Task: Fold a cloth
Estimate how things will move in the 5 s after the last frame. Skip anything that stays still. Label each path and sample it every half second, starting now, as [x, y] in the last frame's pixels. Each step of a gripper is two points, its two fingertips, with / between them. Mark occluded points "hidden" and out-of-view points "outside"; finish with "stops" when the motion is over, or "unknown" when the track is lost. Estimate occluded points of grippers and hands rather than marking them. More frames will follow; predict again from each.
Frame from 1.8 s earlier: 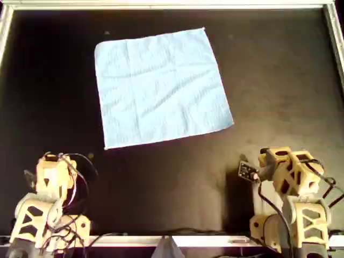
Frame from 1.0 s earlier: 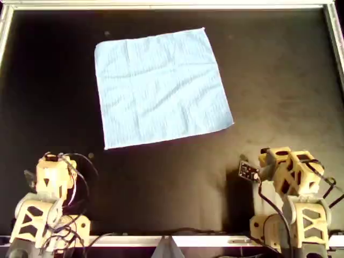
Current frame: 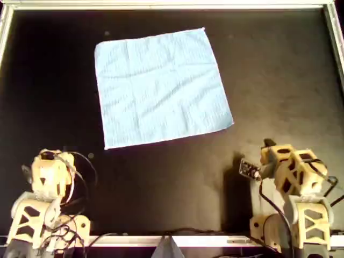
left gripper: [58, 157]/[61, 157] [75, 155]/[81, 157] [89, 150]/[97, 153] [102, 145]/[114, 150] [108, 142]/[121, 148] [108, 140]/[119, 145] [109, 140]/[117, 144] [110, 141]/[115, 143] [109, 140]/[113, 142] [107, 139]/[110, 141] [106, 123]/[110, 125]
right gripper: [264, 140]/[268, 139] [240, 152]/[245, 149] [233, 142]/[240, 137] [226, 132]/[235, 126] [223, 125]/[232, 118] [223, 123]/[231, 116] [224, 122]/[230, 117] [226, 121]/[229, 118] [228, 125]/[231, 122] [231, 131]/[234, 128] [231, 123]/[233, 120]

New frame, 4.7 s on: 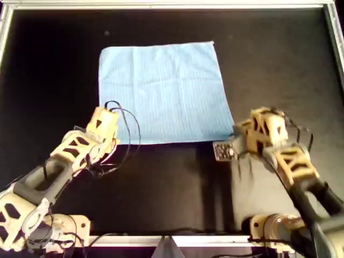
light blue cloth: [163, 95] [163, 90] [164, 84] [164, 79] [164, 75] stops
left gripper: [106, 139]/[110, 140] [106, 113]/[110, 115] [106, 88]/[110, 89] [107, 65]/[110, 66] [109, 54]/[113, 55] [109, 50]/[113, 51] [107, 50]/[114, 51] [106, 48]/[116, 50] [89, 40]/[101, 43] [53, 52]/[69, 58] [27, 99]/[46, 108]
right gripper: [233, 133]/[235, 131] [229, 116]/[232, 113] [225, 99]/[228, 96] [220, 77]/[223, 74] [219, 58]/[221, 55] [219, 53]/[221, 50] [221, 53]/[225, 47] [233, 49]/[237, 37] [250, 41]/[254, 29] [270, 75]/[275, 64] [279, 98]/[285, 89]

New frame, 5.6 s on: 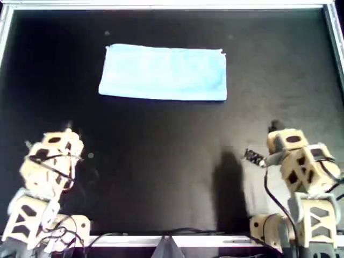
light blue cloth: [164, 73] [164, 73] [164, 73] [164, 73] [164, 73] [164, 73] [164, 73] [164, 73] [164, 73] [164, 74] [166, 83]
left gripper: [70, 123]/[80, 130] [77, 133]/[83, 142] [79, 136]/[84, 146] [80, 137]/[87, 144] [82, 132]/[93, 136] [94, 109]/[105, 113] [100, 96]/[111, 99] [100, 89]/[111, 92] [101, 89]/[110, 91] [103, 90]/[107, 91] [104, 101]/[108, 102]
right gripper: [270, 128]/[275, 120] [263, 139]/[267, 134] [258, 142]/[262, 137] [249, 140]/[252, 133] [235, 131]/[238, 123] [223, 115]/[226, 107] [217, 103]/[219, 95] [215, 98]/[217, 89] [215, 97]/[217, 90] [215, 97]/[218, 94] [220, 106]/[222, 103]

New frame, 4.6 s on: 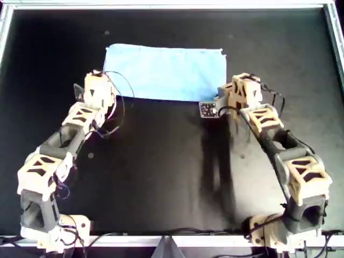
light blue cloth: [164, 74] [167, 86] [169, 98] [172, 109] [173, 113] stops
left gripper: [104, 90]/[107, 91] [105, 104]/[108, 105] [105, 117]/[108, 119] [106, 130]/[109, 132] [102, 135]/[109, 138] [93, 138]/[101, 139] [88, 134]/[95, 135] [87, 124]/[92, 131] stops
right gripper: [216, 97]/[218, 95] [221, 108]/[223, 105] [226, 119]/[228, 116] [230, 129]/[232, 126] [232, 133]/[235, 127] [239, 137]/[243, 129] [243, 140]/[248, 132] [244, 142]/[249, 135] [239, 146]/[243, 138] [237, 142]/[240, 134] [234, 139]/[237, 130]

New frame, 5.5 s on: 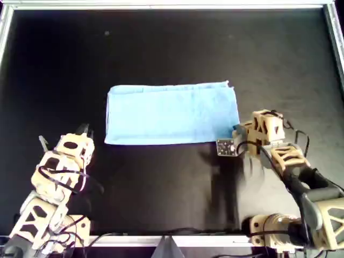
light blue cloth: [173, 114] [174, 114] [174, 114] [170, 113] [159, 112] [146, 113] [143, 113] stops
left gripper: [87, 124]/[92, 131] [87, 124]/[92, 131] [87, 124]/[92, 131] [87, 124]/[92, 131] [87, 124]/[92, 131] [87, 124]/[92, 131] [87, 124]/[92, 131] [87, 124]/[92, 131] [87, 124]/[92, 131] [81, 124]/[87, 129] [66, 124]/[72, 124]
right gripper: [232, 135]/[234, 126] [233, 135]/[235, 129] [234, 135]/[236, 131] [232, 116]/[234, 113] [196, 106]/[198, 102] [138, 108]/[140, 104] [124, 114]/[127, 110] [128, 120]/[131, 115] [193, 109]/[197, 103] [247, 103]/[253, 98] [264, 114]/[269, 109]

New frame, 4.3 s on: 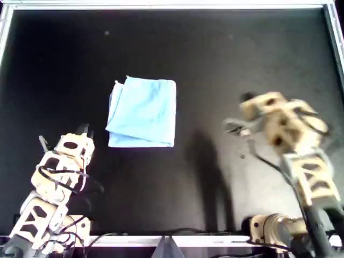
left gripper: [87, 124]/[92, 131] [72, 124]/[78, 126] [57, 124]/[64, 121] [56, 130]/[63, 127] [60, 138]/[66, 135] [62, 146]/[67, 144] [61, 153]/[65, 153] [58, 157]/[62, 157] stops
right gripper: [240, 99]/[246, 93] [257, 109]/[263, 104] [274, 120]/[279, 116] [275, 126]/[280, 123] [272, 132]/[277, 129] [269, 137]/[274, 135] [267, 141]/[271, 139] [267, 143]/[270, 141] stops

